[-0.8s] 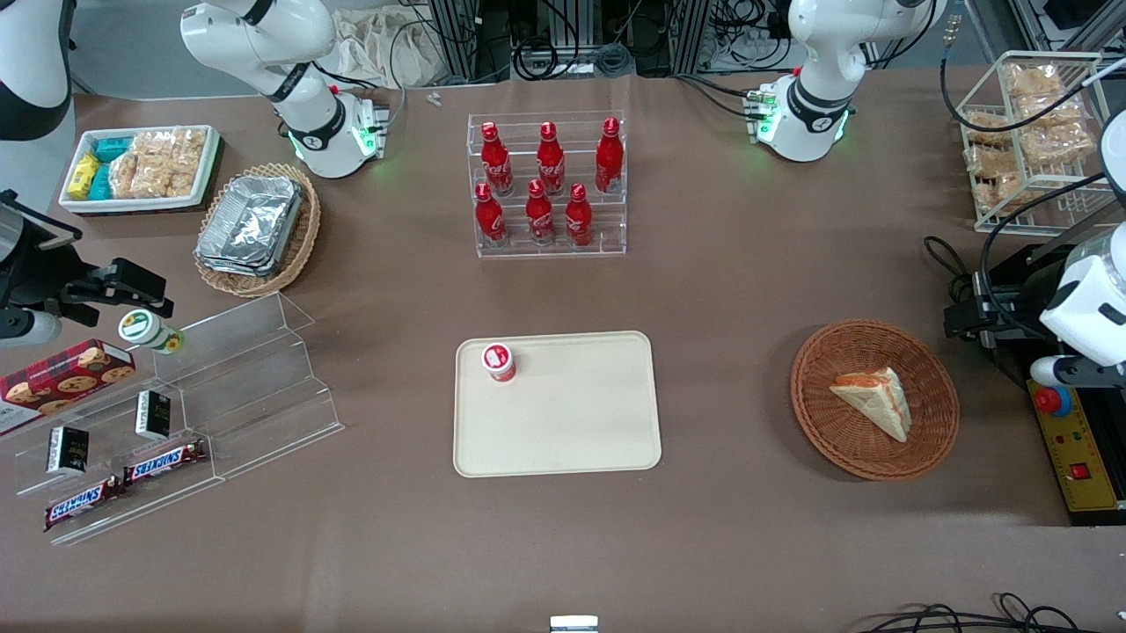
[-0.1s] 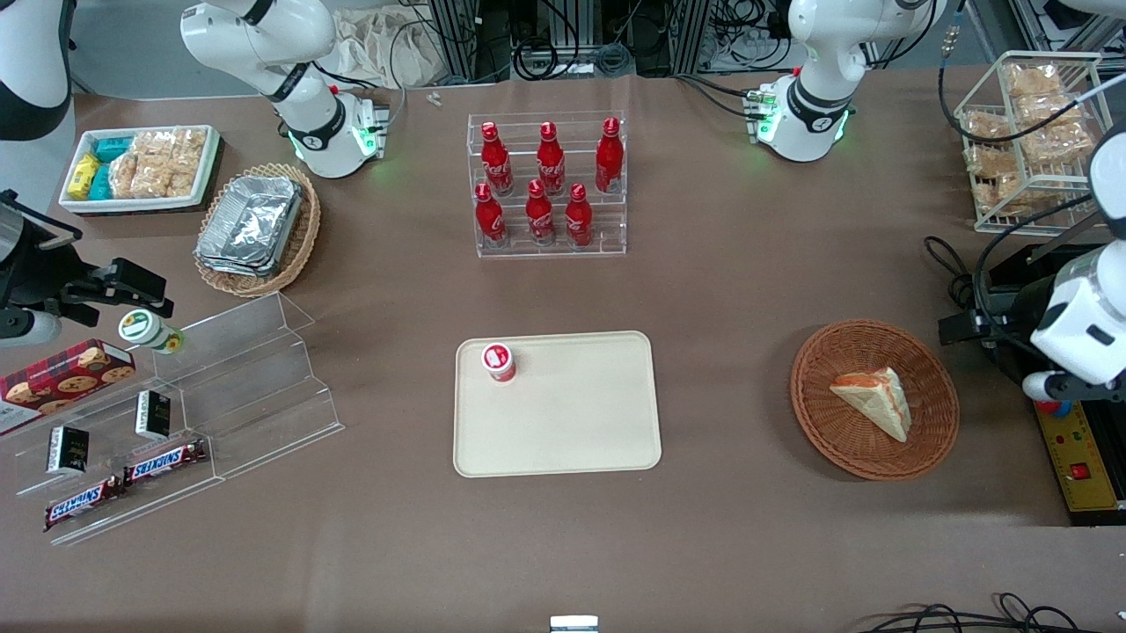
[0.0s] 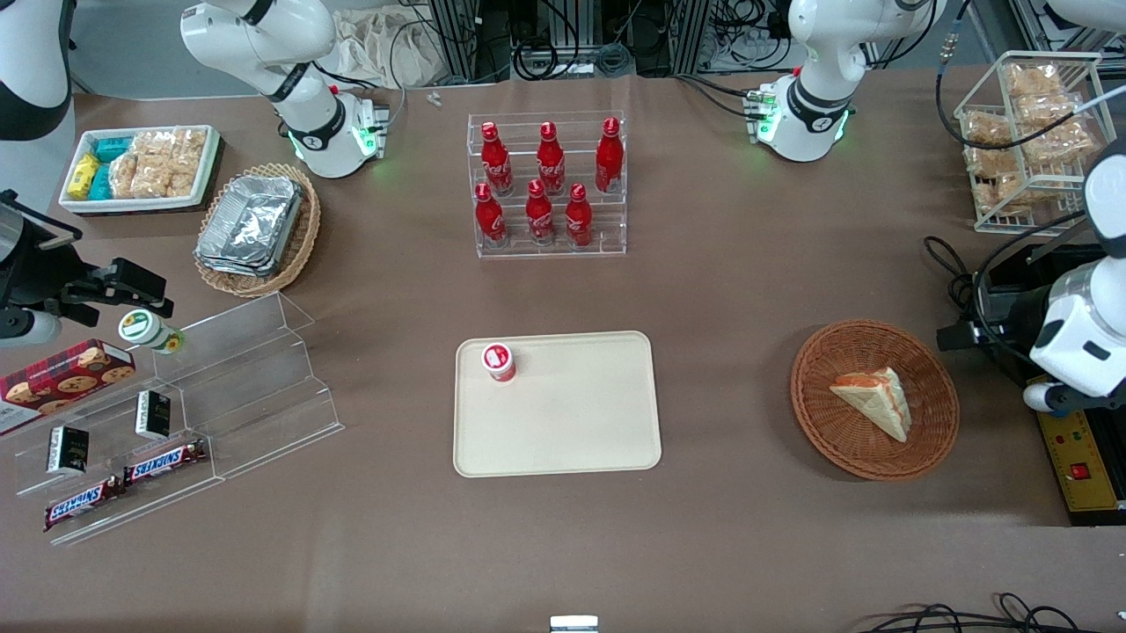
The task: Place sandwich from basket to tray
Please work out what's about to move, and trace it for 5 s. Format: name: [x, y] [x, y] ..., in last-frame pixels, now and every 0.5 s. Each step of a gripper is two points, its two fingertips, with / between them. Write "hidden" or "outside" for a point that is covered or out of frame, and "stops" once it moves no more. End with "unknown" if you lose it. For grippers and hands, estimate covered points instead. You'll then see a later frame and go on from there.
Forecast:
gripper: [941, 350]/[1005, 340] [912, 382]/[961, 360] [877, 385]/[911, 353] [871, 384]/[903, 353] [875, 390]/[905, 358] [898, 366]/[943, 339] [941, 338]/[1002, 326] [912, 381]/[962, 361] [885, 402]/[919, 368] [875, 399]/[907, 365] [866, 406]/[890, 374]

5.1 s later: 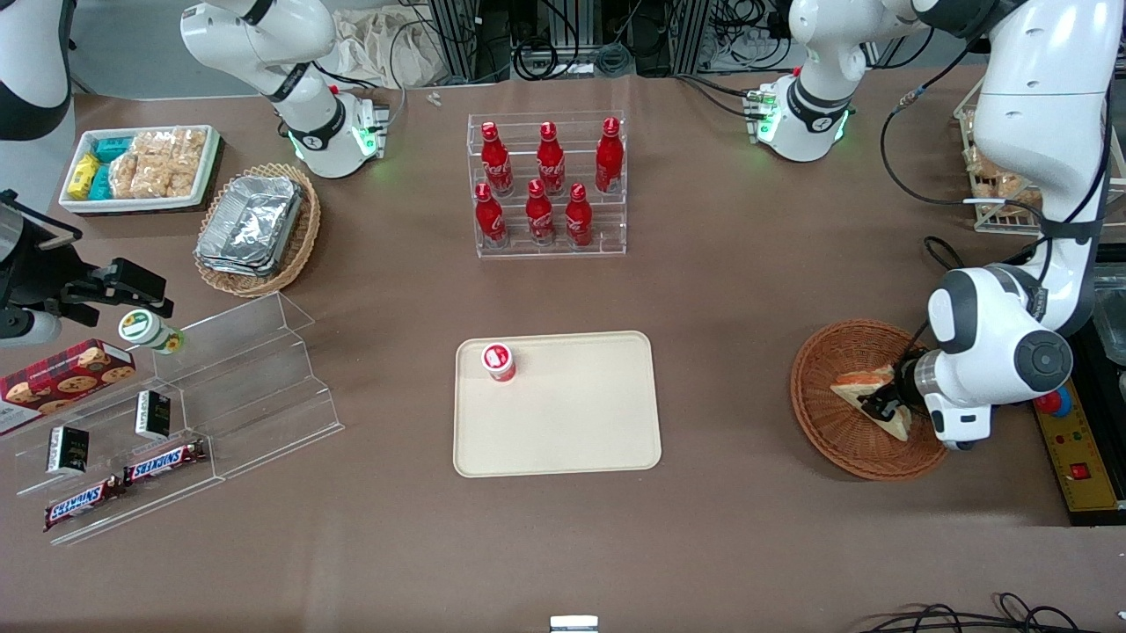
triangular sandwich: [876, 399] [882, 404] [892, 374] [768, 366] hidden hidden hidden hidden [625, 382] stops
gripper: [866, 405]/[886, 378] [873, 408]/[882, 393] [886, 372]/[894, 363] [776, 344]/[788, 339] [650, 353]/[661, 351] [623, 367]/[633, 366] [623, 370]/[633, 369] [607, 381]/[650, 379] [701, 394]/[755, 378] [818, 376]/[878, 360] [910, 337]/[975, 333]

